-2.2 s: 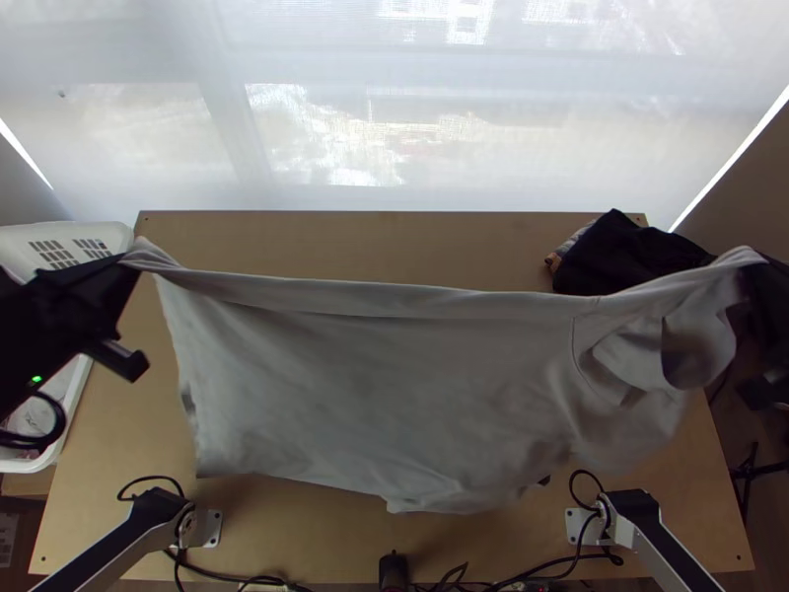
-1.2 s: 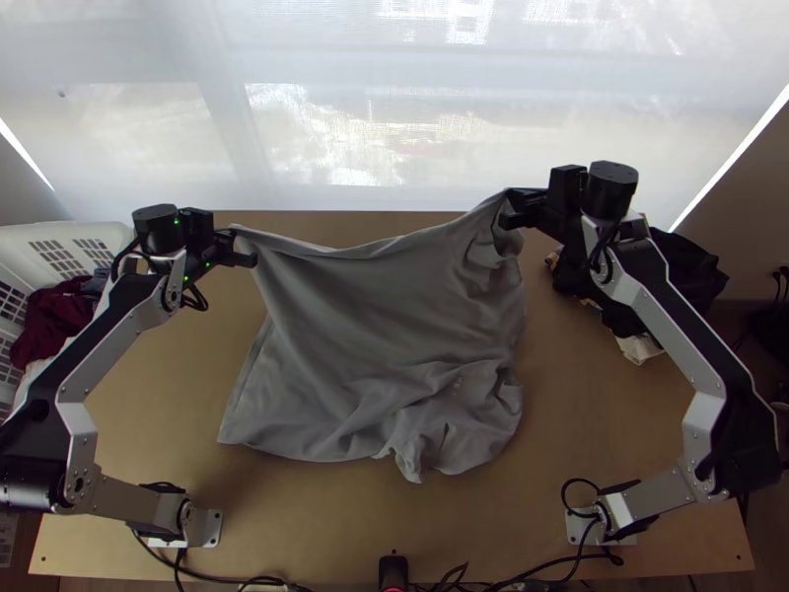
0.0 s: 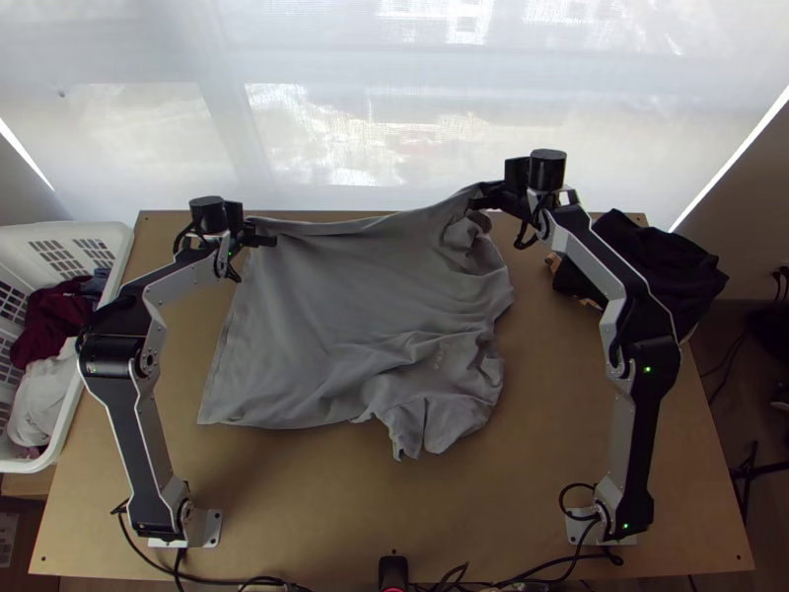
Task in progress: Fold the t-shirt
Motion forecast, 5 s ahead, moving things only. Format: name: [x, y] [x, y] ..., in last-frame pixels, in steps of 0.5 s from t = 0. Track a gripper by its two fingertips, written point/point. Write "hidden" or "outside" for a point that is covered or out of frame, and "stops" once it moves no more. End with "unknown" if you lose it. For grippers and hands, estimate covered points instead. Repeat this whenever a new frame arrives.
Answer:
gray t-shirt: [367, 319] [366, 329] [365, 339] [364, 345] stops
robot's left gripper: [251, 219]/[251, 219] [241, 228]/[241, 228] [233, 251]/[233, 251] [228, 277]/[228, 277] [231, 305]/[231, 305] [223, 333]/[252, 338] [199, 376]/[232, 381] [196, 411]/[221, 415] [214, 418]/[214, 418] [215, 406]/[215, 406] [215, 402]/[215, 402]
robot's right gripper: [479, 181]/[479, 181] [475, 210]/[475, 210] [487, 242]/[487, 242] [493, 287]/[493, 287] [490, 327]/[490, 327] [474, 342]/[506, 326] [479, 340]/[516, 322] [478, 349]/[515, 329] [459, 384]/[492, 355] [426, 477]/[439, 427] [401, 475]/[410, 426]

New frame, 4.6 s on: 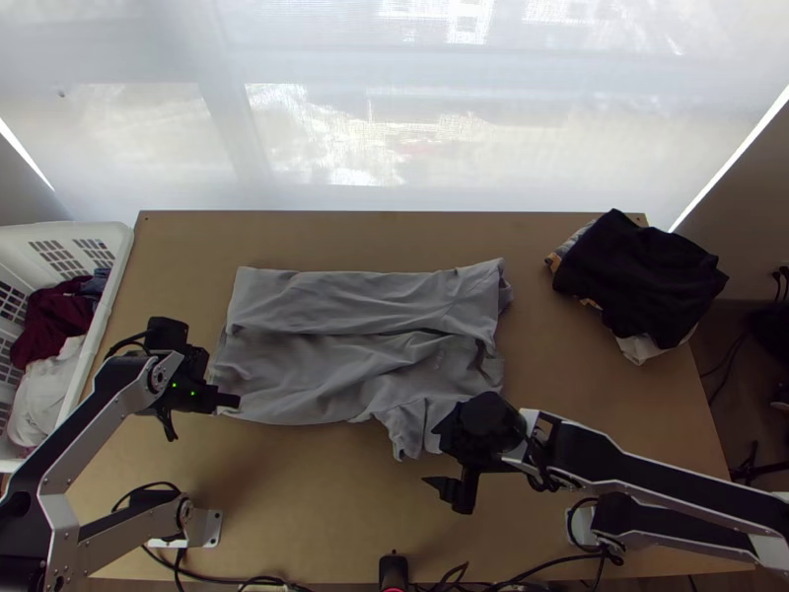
gray t-shirt: [365, 348] [365, 348] [365, 347] [362, 342] [365, 332] [367, 322] [367, 315] [367, 308] [369, 299] stops
robot's left gripper: [214, 405]/[214, 405] [215, 401]/[215, 401] [214, 399]/[214, 399] [208, 397]/[208, 397] [200, 384]/[200, 384] [198, 350]/[198, 350] [197, 307]/[197, 307] [209, 276]/[209, 276] [220, 260]/[220, 260] [236, 265]/[236, 265] [225, 266]/[257, 270]
robot's right gripper: [421, 483]/[431, 432] [399, 472]/[407, 425] [404, 430]/[405, 427] [433, 403]/[433, 401] [451, 383]/[452, 382] [456, 345]/[456, 344] [460, 294]/[461, 293] [463, 269]/[464, 268] [461, 251]/[462, 251] [465, 258]/[466, 257] [453, 256]/[483, 234]

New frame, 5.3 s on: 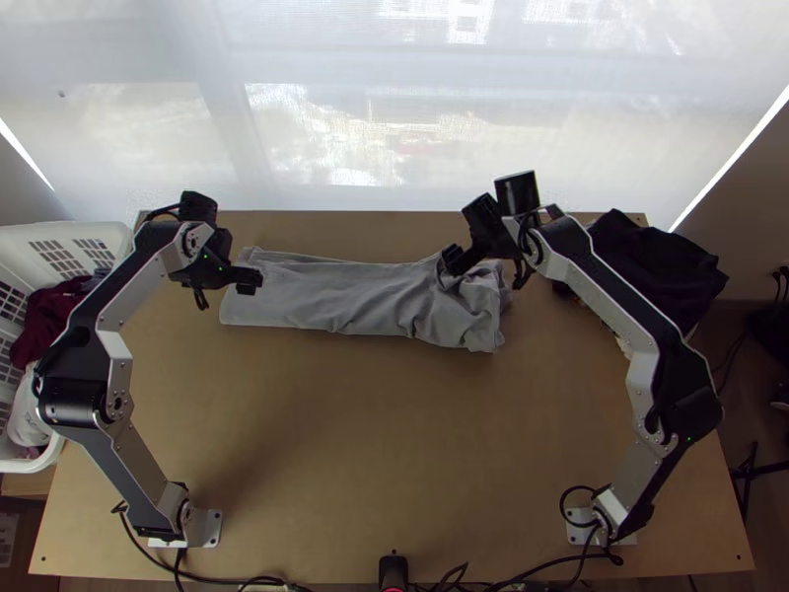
gray t-shirt: [374, 298] [374, 298] [375, 298] [378, 297] [388, 291] [405, 290] [424, 289] [445, 291] stops
robot's left gripper: [218, 287]/[252, 291] [224, 296]/[258, 300] [237, 304]/[261, 307] [258, 295]/[260, 295] [281, 258]/[282, 258] [327, 253]/[328, 253] [386, 244]/[387, 244] [459, 257]/[461, 258] [479, 287]/[480, 288] [448, 262]/[450, 263] [466, 288]/[467, 289]
robot's right gripper: [437, 253]/[469, 227] [423, 312]/[451, 284] [430, 331]/[456, 305] [432, 334]/[459, 308] [434, 337]/[461, 312] [439, 314]/[469, 288] [497, 284]/[537, 261] [541, 301]/[586, 282] [557, 311]/[605, 292] [550, 316]/[597, 296] [556, 320]/[604, 300]

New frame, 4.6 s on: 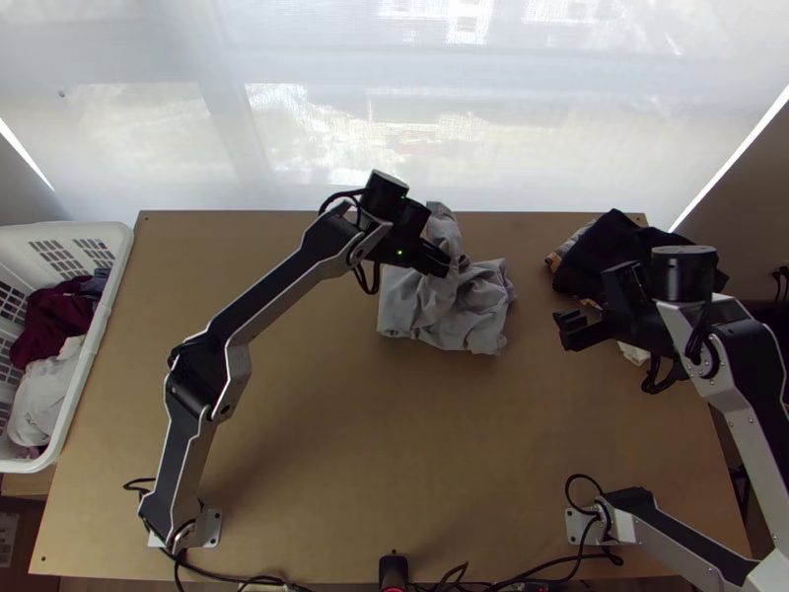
robot's left gripper: [449, 263]/[451, 263] [466, 294]/[468, 295] [442, 273]/[468, 292] [403, 273]/[430, 287] [393, 291]/[419, 304] [386, 293]/[413, 306] [385, 293]/[411, 307] [380, 292]/[407, 306] [378, 291]/[404, 306] [380, 291]/[406, 307] [373, 271]/[401, 286]
robot's right gripper: [549, 315]/[596, 296] [559, 322]/[607, 303] [562, 327]/[611, 307] [526, 313]/[570, 290] [438, 287]/[471, 258] [428, 306]/[455, 279] [476, 324]/[508, 299] [507, 333]/[543, 311] [469, 290]/[505, 268] [469, 308]/[502, 291] [467, 296]/[502, 273]

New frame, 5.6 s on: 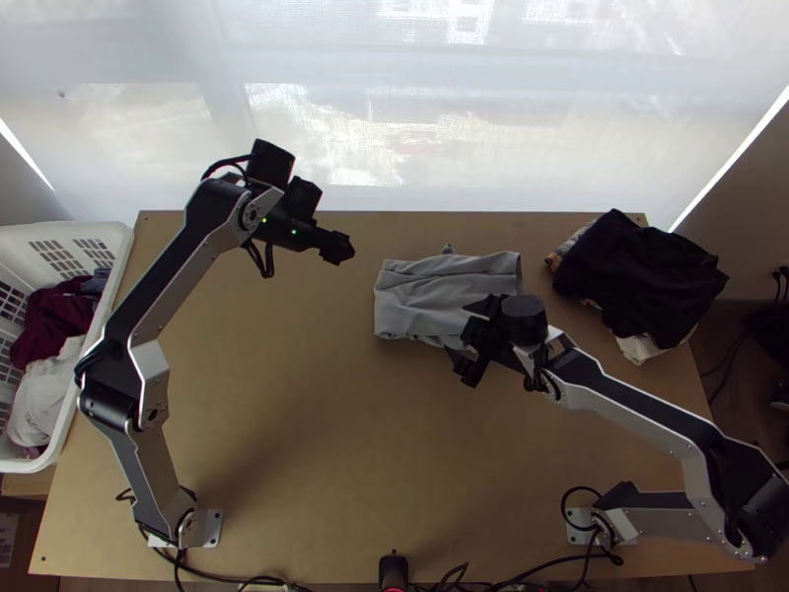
gray t-shirt: [451, 302] [451, 302] [450, 297] [456, 291] [516, 253] [622, 202] [729, 188] [678, 240] [655, 257] [667, 258] [664, 260]
robot's left gripper: [323, 243]/[356, 256] [301, 254]/[335, 267] [293, 259]/[327, 271] [284, 266]/[318, 278] [268, 272]/[304, 282] [245, 284]/[281, 293] [221, 300]/[260, 308] [205, 310]/[244, 316] [196, 321]/[236, 326] [194, 326]/[234, 330] [193, 335]/[233, 339]
robot's right gripper: [441, 345]/[461, 304] [442, 364]/[455, 323] [438, 341]/[451, 304] [448, 318]/[450, 314] [479, 255]/[484, 251] [621, 176]/[629, 173] [778, 151]/[787, 149] [674, 230]/[680, 229] [631, 281]/[647, 276] [642, 284]/[689, 274] [618, 230]/[666, 217]

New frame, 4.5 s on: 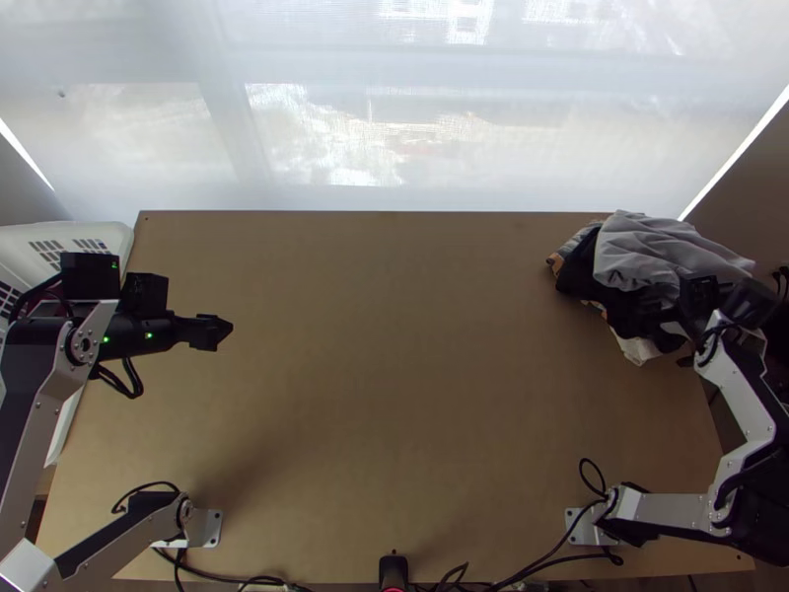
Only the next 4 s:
robot's left gripper: [194, 326]/[234, 330] [193, 334]/[233, 338] [184, 359]/[225, 363] [177, 363]/[220, 367] [161, 340]/[207, 344] [136, 331]/[187, 333] [135, 362]/[187, 365] [159, 379]/[206, 382] [161, 381]/[208, 384]
robot's right gripper: [641, 287]/[688, 278] [620, 233]/[669, 220] [597, 251]/[637, 245] [611, 254]/[651, 251] [623, 195]/[673, 192] [581, 263]/[636, 256] [581, 344]/[638, 337] [549, 368]/[598, 357] [547, 371]/[595, 361]

